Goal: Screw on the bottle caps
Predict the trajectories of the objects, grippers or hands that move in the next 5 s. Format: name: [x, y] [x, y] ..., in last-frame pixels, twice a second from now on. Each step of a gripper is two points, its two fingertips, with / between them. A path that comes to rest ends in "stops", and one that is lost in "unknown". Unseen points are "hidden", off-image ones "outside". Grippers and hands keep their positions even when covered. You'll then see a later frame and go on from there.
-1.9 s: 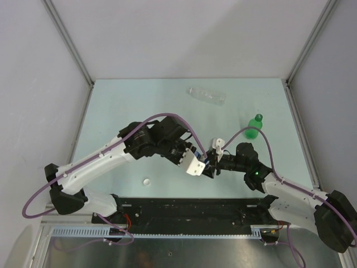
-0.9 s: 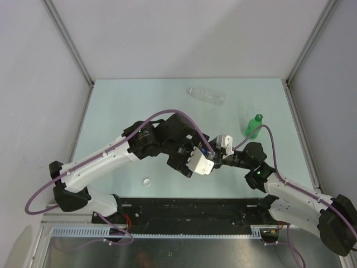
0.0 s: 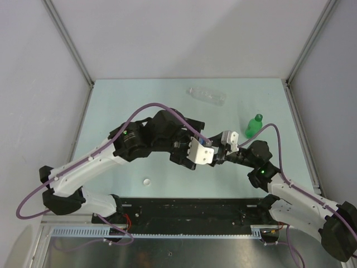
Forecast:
blue-labelled plastic bottle: [205, 145] [202, 139] [207, 128] [217, 119] [212, 121] [208, 123] [206, 124] [203, 128] [200, 133] [193, 139] [190, 152]
robot's left gripper: [197, 127]/[192, 153] [195, 119]/[195, 146] [187, 84]/[202, 112] [173, 118]/[191, 135] [195, 127]/[208, 146] [198, 135]/[209, 151] [201, 133]/[210, 142] [201, 132]/[209, 141] [198, 138]/[205, 146] [193, 141]/[199, 150] [190, 152]/[193, 163]
robot's right gripper: [194, 153]/[197, 142] [195, 153]/[198, 142] [203, 135]/[209, 126] [210, 127]/[216, 121] [202, 131]/[207, 125] [199, 131]/[205, 124] [195, 133]/[202, 126] [195, 133]/[201, 126] [193, 148]/[202, 132] [196, 164]/[204, 142] [202, 169]/[210, 146]

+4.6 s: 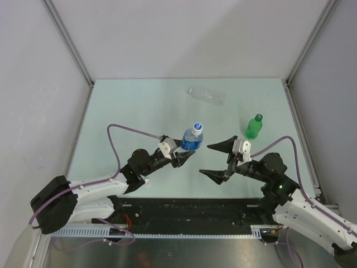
blue-labelled plastic bottle: [191, 140] [189, 157] [188, 160] [188, 164] [187, 165] [187, 166] [186, 164] [185, 162] [186, 161] [184, 159] [182, 148]
robot's left gripper: [189, 142]/[195, 151] [188, 155]/[190, 165] [187, 160]/[188, 170] [187, 162]/[188, 172] [187, 163]/[187, 173] [187, 163]/[187, 174] [184, 161]/[185, 171] [184, 160]/[185, 171] [184, 158]/[186, 169] [184, 159]/[185, 169] [178, 147]/[182, 156]
robot's right gripper: [200, 169]/[207, 146] [203, 172]/[208, 148] [200, 168]/[203, 146] [198, 170]/[198, 151] [195, 169]/[195, 154] [194, 166]/[194, 158] [193, 164]/[193, 156] [192, 160]/[192, 152] [193, 160]/[194, 152] [191, 159]/[191, 151] [186, 139]/[189, 132]

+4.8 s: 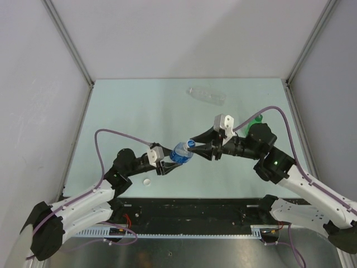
blue-labelled plastic bottle: [181, 153] [185, 138] [186, 132] [186, 128] [186, 127] [184, 123] [185, 136] [187, 148] [188, 159] stops
robot's left gripper: [180, 153]/[183, 163] [177, 142]/[183, 149] [176, 138]/[183, 144] [177, 135]/[185, 140] [179, 133]/[187, 138] [180, 126]/[188, 131] [181, 141]/[186, 150] [183, 157]/[184, 166] [183, 158]/[184, 168] stops
robot's right gripper: [187, 148]/[189, 140] [189, 126]/[194, 122] [192, 119]/[197, 118] [190, 115]/[195, 114] [188, 117]/[197, 115] [182, 135]/[199, 123] [203, 162]/[209, 136] [201, 166]/[201, 143] [199, 163]/[199, 145] [198, 161]/[198, 147] [197, 157]/[197, 151]

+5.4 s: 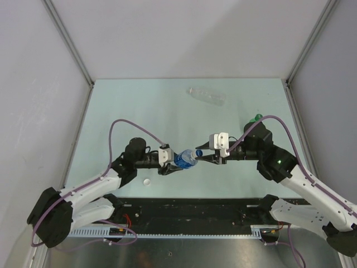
blue-labelled plastic bottle: [187, 159] [183, 140] [182, 132] [182, 132] [181, 138] [182, 140] [186, 138] [187, 136] [189, 132] [186, 143] [186, 157]
robot's left gripper: [182, 159]/[183, 168] [177, 140]/[181, 149] [175, 131]/[180, 139] [175, 132]/[180, 140] [172, 141]/[178, 149] [174, 143]/[179, 151] [182, 140]/[187, 147] [186, 137]/[190, 145] [187, 132]/[192, 140] [189, 142]/[191, 152] [189, 156]/[189, 165]
robot's right gripper: [196, 156]/[196, 150] [191, 135]/[194, 129] [186, 124]/[189, 120] [187, 124]/[191, 121] [186, 130]/[189, 127] [187, 130]/[190, 127] [184, 133]/[192, 125] [183, 135]/[195, 123] [193, 144]/[206, 125] [205, 157]/[213, 131] [194, 162]/[195, 139]

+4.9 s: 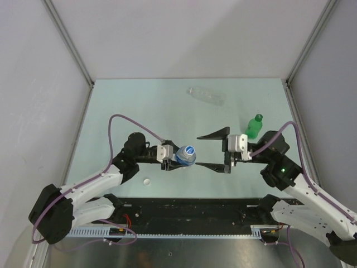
blue-labelled plastic bottle: [186, 156] [185, 158] [184, 155] [183, 147] [184, 139] [189, 132] [190, 128] [189, 131] [190, 141] [191, 147] [190, 152]
robot's left gripper: [189, 154]/[189, 164] [189, 158]/[188, 167] [189, 158]/[188, 168] [186, 153]/[186, 163] [180, 137]/[184, 145] [182, 137]/[188, 143] [186, 131]/[192, 138] [189, 127]/[195, 134] [192, 145]/[195, 154] [193, 148]/[195, 157] [194, 152]/[194, 161]
robot's right gripper: [196, 162]/[197, 138] [191, 163]/[190, 145] [189, 162]/[188, 150] [188, 154]/[188, 146] [187, 127]/[191, 121] [192, 118]/[198, 116] [189, 120]/[201, 115] [190, 141]/[203, 123] [194, 138]/[205, 119] [188, 135]/[194, 121] [194, 147]/[201, 126]

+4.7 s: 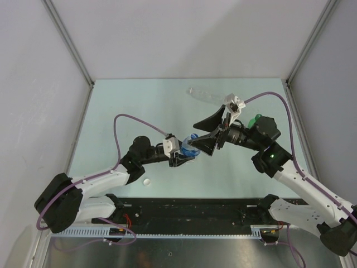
blue-labelled plastic bottle: [190, 147] [190, 155] [190, 160] [190, 160] [190, 160] [187, 154] [185, 144] [185, 139] [184, 133] [184, 129] [184, 128]
robot's left gripper: [193, 148]/[195, 157] [193, 157]/[193, 166] [192, 160]/[192, 169] [192, 160]/[192, 169] [191, 160]/[191, 169] [188, 155]/[189, 164] [182, 148]/[186, 156] [180, 138]/[185, 146] [179, 136]/[185, 142] [181, 130]/[187, 136] [183, 127]/[189, 134]
robot's right gripper: [189, 140]/[194, 125] [197, 158]/[200, 133] [198, 164]/[197, 142] [196, 161]/[195, 146] [195, 157]/[195, 150] [192, 151]/[193, 144] [189, 136]/[192, 130] [186, 126]/[190, 121] [185, 119]/[191, 116] [183, 122]/[192, 117] [184, 142]/[197, 124]

